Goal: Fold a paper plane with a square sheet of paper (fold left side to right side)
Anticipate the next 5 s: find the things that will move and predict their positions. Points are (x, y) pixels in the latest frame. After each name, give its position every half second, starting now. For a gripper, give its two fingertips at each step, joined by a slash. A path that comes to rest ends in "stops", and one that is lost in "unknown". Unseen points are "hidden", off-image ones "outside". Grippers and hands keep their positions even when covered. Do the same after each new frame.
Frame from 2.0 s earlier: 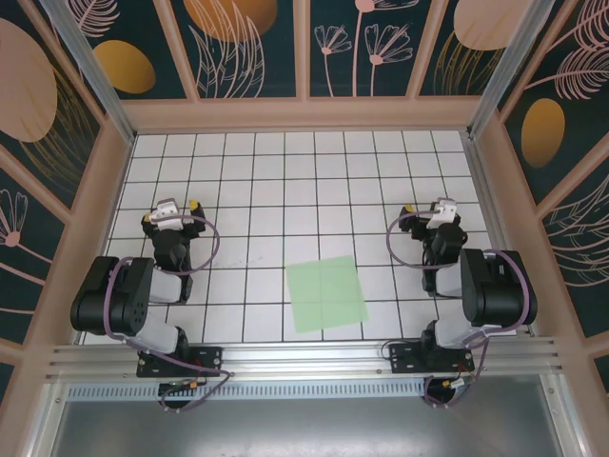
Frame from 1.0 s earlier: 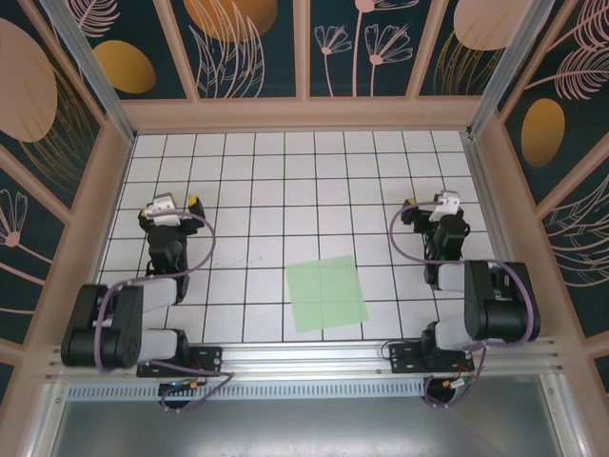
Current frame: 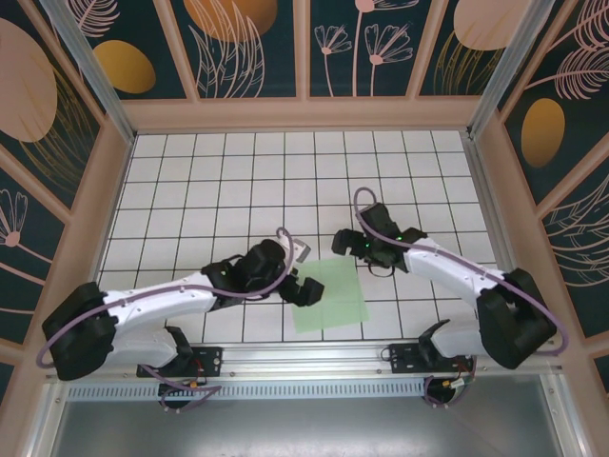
light green square paper: (325, 293) (325, 293) (325, 293) (324, 292) (322, 292) (334, 274) (365, 232) (357, 179) (336, 175) (337, 207) (325, 235)
robot's left gripper: (297, 272)/(322, 288) (306, 295)/(330, 310) (304, 303)/(328, 316) (304, 303)/(328, 316) (302, 299)/(327, 313) (289, 267)/(315, 276) (284, 220)/(304, 221) (306, 186)/(319, 193) (318, 188)/(320, 191) (315, 209)/(315, 209) (302, 245)/(303, 245)
robot's right gripper: (340, 245)/(370, 254) (334, 269)/(366, 274) (332, 270)/(363, 276) (324, 275)/(351, 280) (322, 280)/(333, 282) (335, 271)/(341, 273) (362, 221)/(364, 222) (359, 169)/(360, 167) (345, 165)/(346, 163) (360, 166)/(368, 167) (367, 204)/(382, 213)

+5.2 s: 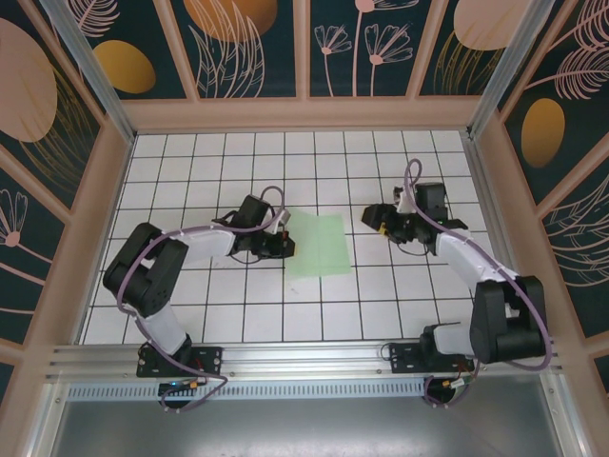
robot's left gripper: (294, 252)/(295, 252) (288, 255)/(289, 255) (288, 255)/(292, 255) (297, 243)/(308, 243) (311, 245)/(324, 245) (314, 246)/(328, 246) (315, 245)/(328, 245) (315, 245)/(328, 245) (309, 237)/(325, 238) (303, 240)/(320, 237) (306, 244)/(321, 240)
robot's right gripper: (361, 218)/(374, 227) (337, 236)/(345, 242) (333, 235)/(342, 241) (333, 236)/(342, 242) (332, 235)/(342, 241) (337, 224)/(346, 232) (326, 223)/(333, 231) (324, 227)/(327, 230) (328, 231)/(328, 231) (336, 232)/(336, 233) (338, 233)/(338, 233)

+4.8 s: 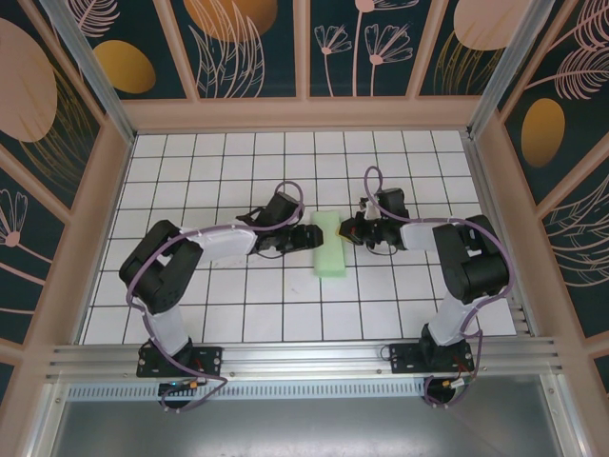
robot's right gripper: (337, 233)/(338, 233) (338, 233)/(338, 234) (337, 234)/(342, 239) (349, 226)/(360, 233) (354, 224)/(366, 232) (354, 226)/(367, 234) (354, 227)/(367, 235) (354, 227)/(366, 235) (351, 230)/(362, 236) (339, 245)/(344, 248) (339, 245)/(342, 247)

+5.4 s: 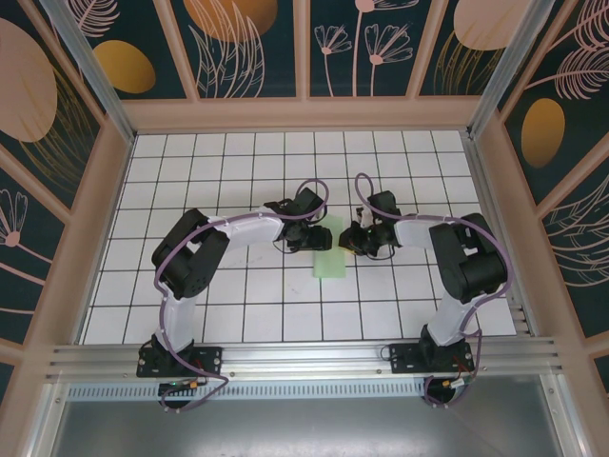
robot's left gripper: (308, 247)/(326, 246) (300, 235)/(319, 234) (325, 238)/(336, 236) (318, 246)/(330, 245) (316, 249)/(327, 247) (316, 249)/(326, 247) (316, 249)/(326, 248) (317, 250)/(328, 250) (320, 259)/(330, 260) (326, 268)/(336, 270) (326, 269)/(337, 271)
robot's right gripper: (339, 246)/(342, 248) (339, 246)/(342, 248) (339, 246)/(342, 248) (339, 246)/(342, 248) (338, 245)/(342, 247) (336, 228)/(339, 229) (326, 231)/(328, 232) stops

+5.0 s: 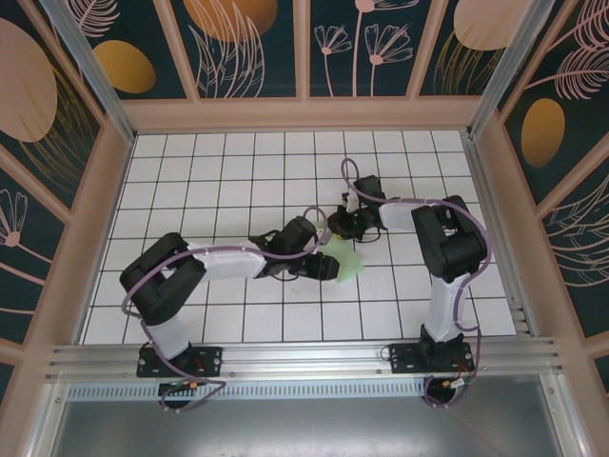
robot's left gripper: (326, 269)/(337, 272) (320, 255)/(330, 255) (325, 258)/(335, 257) (325, 258)/(335, 258) (325, 258)/(335, 258) (325, 258)/(335, 258) (322, 257)/(333, 257) (318, 254)/(329, 255) (318, 254)/(329, 255) (319, 254)/(331, 255) (321, 264)/(333, 266)
robot's right gripper: (325, 231)/(328, 233) (326, 231)/(328, 233) (326, 231)/(328, 233) (326, 228)/(331, 231) (335, 220)/(336, 221) (326, 236)/(327, 237) (330, 237)/(332, 238) (332, 235)/(334, 235) (324, 236)/(326, 237) stops

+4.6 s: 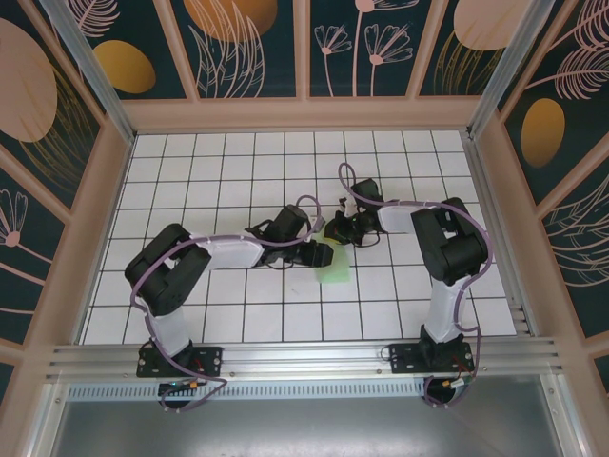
robot's left gripper: (320, 257)/(331, 258) (320, 268)/(332, 270) (320, 271)/(331, 274) (320, 279)/(330, 283) (317, 286)/(327, 290) (315, 256)/(326, 259) (323, 262)/(333, 264) (327, 268)/(338, 270) stops
robot's right gripper: (325, 238)/(326, 239) (325, 238)/(326, 239) (324, 238)/(326, 239) (324, 238)/(326, 239) (324, 238)/(325, 239) (323, 238)/(325, 239) (323, 238)/(325, 239) (322, 237)/(324, 238) (343, 210)/(351, 215) (346, 259)/(346, 259) (338, 266)/(339, 266)

